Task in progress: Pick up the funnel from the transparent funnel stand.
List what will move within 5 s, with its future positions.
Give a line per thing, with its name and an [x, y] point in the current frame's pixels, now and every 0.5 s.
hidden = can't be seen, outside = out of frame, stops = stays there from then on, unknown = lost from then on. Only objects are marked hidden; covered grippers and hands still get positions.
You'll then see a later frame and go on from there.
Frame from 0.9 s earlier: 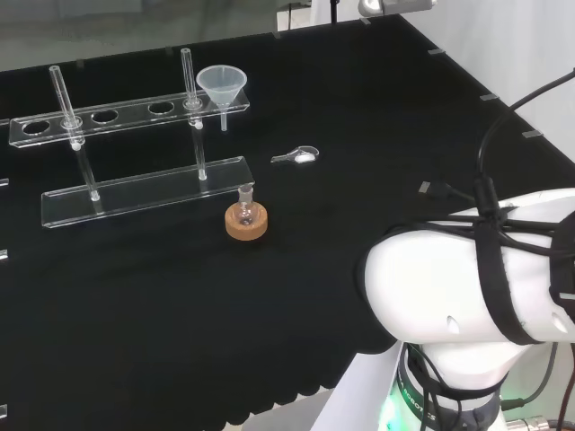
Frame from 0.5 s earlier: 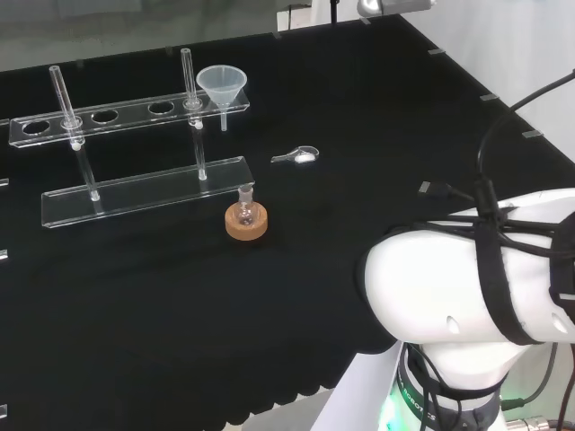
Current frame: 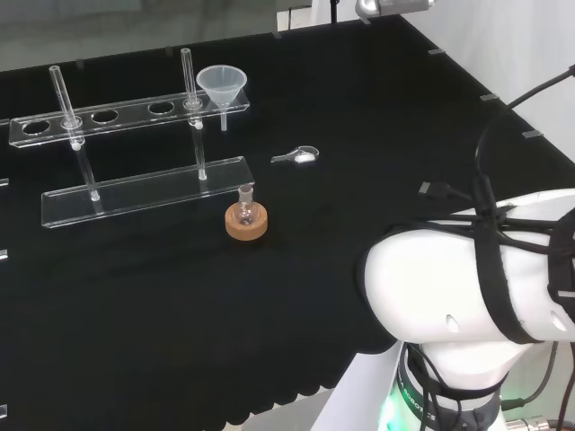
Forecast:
robot's hand: outside outside outside outside [205, 4] [196, 30] [197, 51] [203, 60] [207, 65] [211, 76] [215, 78]

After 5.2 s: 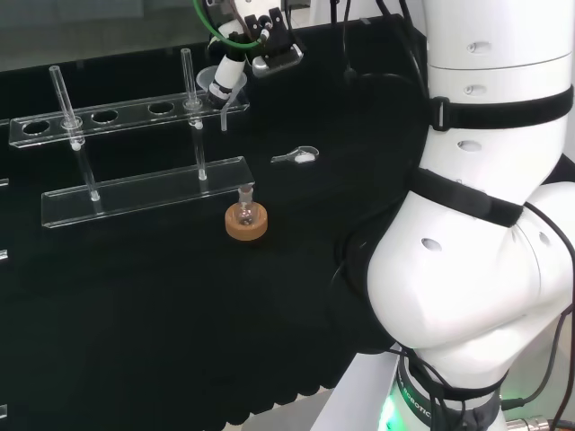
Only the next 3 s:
translucent plastic funnel: [222, 89] [222, 89] [221, 84] [219, 79] [218, 70] [214, 41] [215, 27]
robot's hand: [215, 78] [213, 81] [214, 81] [231, 88] [230, 70] [232, 43] [234, 32]

